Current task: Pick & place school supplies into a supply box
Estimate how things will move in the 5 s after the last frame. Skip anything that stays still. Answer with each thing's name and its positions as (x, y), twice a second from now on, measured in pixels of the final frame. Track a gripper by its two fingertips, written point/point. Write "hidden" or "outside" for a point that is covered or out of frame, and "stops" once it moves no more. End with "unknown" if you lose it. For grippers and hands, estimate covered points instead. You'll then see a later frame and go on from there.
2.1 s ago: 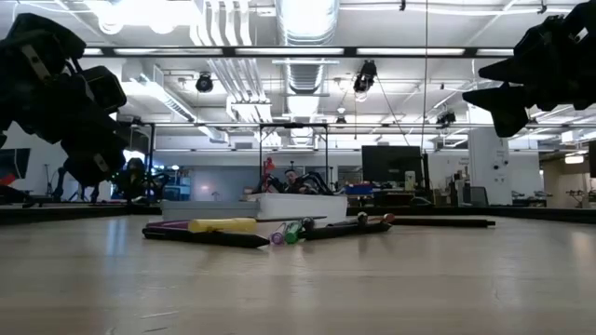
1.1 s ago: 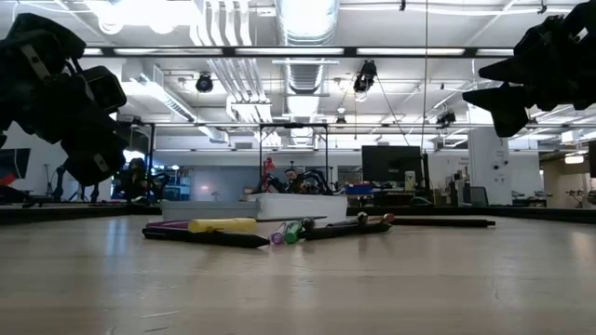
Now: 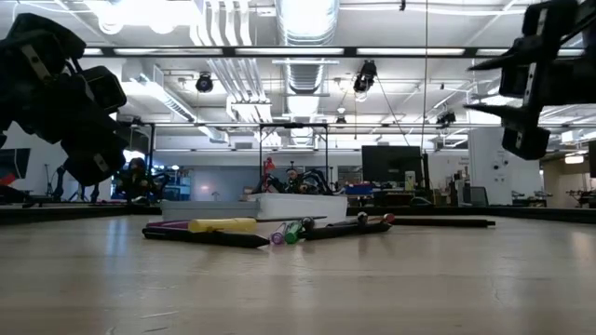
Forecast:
robot's left gripper: (117, 155)/(111, 142) (121, 152)/(108, 146) (149, 95)/(143, 80) (152, 11)/outside (198, 20)/(194, 5) (196, 96)/(196, 86) (185, 138)/(183, 132) (187, 141)/(181, 130) (194, 162)/(186, 157) (186, 210)/(179, 209) (194, 221)/(188, 221)
robot's right gripper: (466, 75)/(464, 107) (447, 121)/(455, 146) (441, 127)/(450, 152) (438, 122)/(446, 147) (439, 122)/(446, 147) (439, 125)/(448, 150) (440, 129)/(449, 154) (440, 130)/(449, 154) (448, 153)/(460, 175) (439, 130)/(448, 152) (420, 102)/(429, 121)

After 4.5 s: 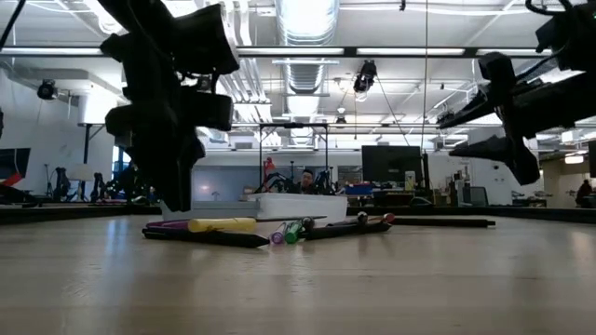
purple-handled scissors: (233, 223) (233, 223) (232, 222) (235, 216) (253, 186) (264, 176) (270, 180) (276, 185) (282, 193) (285, 193) hidden
robot's left gripper: (186, 210)/(179, 209) (194, 221)/(188, 221) (183, 228)/(179, 229) (181, 230)/(178, 232) (199, 209)/(197, 208) (239, 133)/(237, 134) (247, 144)/(244, 146) (262, 175)/(259, 177) (272, 183)/(268, 185) (278, 179)/(271, 185) (279, 144)/(274, 151)
robot's right gripper: (439, 130)/(448, 152) (420, 102)/(429, 121) (400, 116)/(412, 131) (387, 116)/(400, 131) (384, 110)/(397, 126) (387, 92)/(398, 108) (397, 65)/(405, 83) (396, 67)/(406, 86) (396, 69)/(406, 87) (393, 76)/(405, 94) (405, 100)/(418, 115)

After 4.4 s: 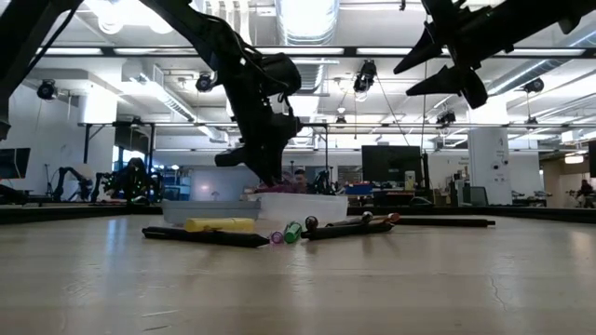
slim black pen: (441, 222) (441, 222) (441, 222) (441, 222) (441, 222) (441, 222) (432, 215) (380, 181) (328, 147) (311, 183) hidden
robot's left gripper: (278, 180)/(272, 184) (279, 155)/(273, 162) (269, 111)/(271, 111) (273, 100)/(277, 95) (267, 110)/(273, 103) (272, 107)/(279, 98) (270, 102)/(277, 93) (255, 115)/(262, 106) (227, 102)/(235, 90) (214, 102)/(222, 89) (214, 104)/(221, 92)
robot's right gripper: (394, 74)/(405, 93) (396, 83)/(408, 101) (434, 140)/(448, 149) (445, 189)/(456, 194) (445, 214)/(453, 216) (436, 230)/(444, 230) (444, 231)/(445, 231) (398, 195)/(398, 196) (323, 147)/(324, 147) (303, 186)/(305, 187) (309, 185)/(315, 188)

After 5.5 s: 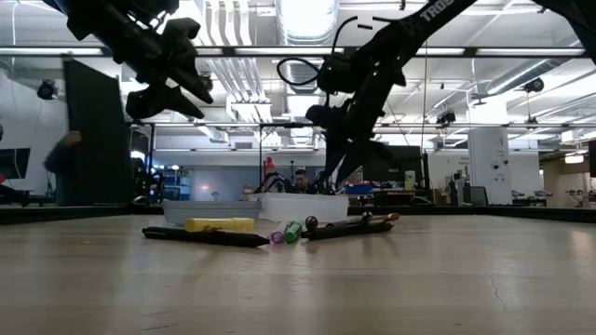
black click pen: (206, 237) (206, 237) (206, 237) (208, 236) (210, 235) (202, 209) (193, 157) (248, 148) hidden hidden hidden
yellow highlighter: (219, 225) (219, 225) (219, 225) (222, 225) (225, 225) (229, 215) (233, 198) (236, 221) (237, 231) stops
robot's left gripper: (203, 115)/(210, 103) (183, 120)/(179, 105) (168, 193)/(152, 186) (182, 229)/(160, 228) (187, 240)/(174, 243) (179, 239)/(178, 240) (160, 130)/(158, 129) (235, 137)/(234, 137) (278, 164)/(276, 165) (286, 176)/(280, 179) (277, 153)/(272, 156)
robot's right gripper: (328, 176)/(337, 180) (358, 158)/(364, 162) (398, 161)/(405, 166) (417, 161)/(423, 167) (419, 161)/(425, 166) (419, 161)/(424, 166) (418, 161)/(422, 165) (413, 154)/(416, 158) (411, 135)/(415, 139) (408, 134)/(413, 138) (410, 139)/(416, 143)

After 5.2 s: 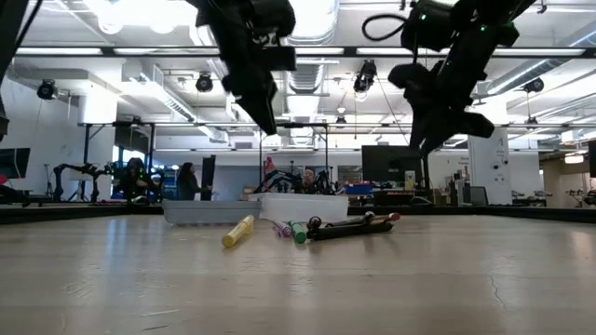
pencil with red eraser: (371, 220) (371, 220) (371, 220) (371, 220) (371, 220) (371, 220) (374, 220) (381, 217) (364, 195) (315, 156) (306, 170)
translucent white supply box: (299, 207) (299, 207) (299, 207) (299, 207) (299, 207) (299, 207) (299, 207) (298, 207) (292, 207) (287, 207) (287, 207)
grey box lid: (211, 212) (211, 212) (211, 212) (211, 212) (211, 212) (211, 212) (211, 212) (210, 212) (200, 212) (191, 212) (191, 212)
robot's left gripper: (273, 133)/(272, 133) (267, 121)/(272, 118) (221, 147)/(229, 141) (192, 134)/(199, 123) stops
robot's right gripper: (412, 151)/(419, 156) (415, 175)/(425, 180) (417, 188)/(438, 194) (392, 179)/(416, 185) (388, 204)/(409, 206) (376, 215)/(394, 217) (376, 222)/(393, 224) (386, 228)/(394, 229) (360, 190)/(360, 190) (309, 158)/(309, 158) (293, 184)/(294, 184)

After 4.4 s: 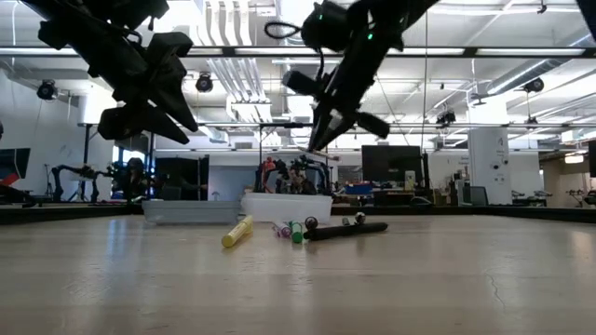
pencil with red eraser: (317, 154) (308, 167) (300, 181) hidden hidden hidden hidden hidden hidden hidden hidden
robot's left gripper: (188, 138)/(195, 129) (189, 135)/(197, 125) (190, 133)/(198, 123) (188, 131)/(196, 121) (181, 130)/(187, 119) (172, 132)/(177, 119) (169, 138)/(178, 126) (209, 160)/(223, 151) (236, 186)/(252, 183) (223, 203)/(255, 195) (219, 219)/(256, 210)
robot's right gripper: (312, 151)/(312, 151) (295, 183)/(296, 184) (291, 179)/(299, 182) (292, 156)/(308, 161) (342, 156)/(352, 158) (368, 160)/(391, 161) (392, 168)/(410, 167) (446, 168)/(461, 167) (443, 155)/(457, 159) (444, 161)/(456, 164) (440, 160)/(452, 164)

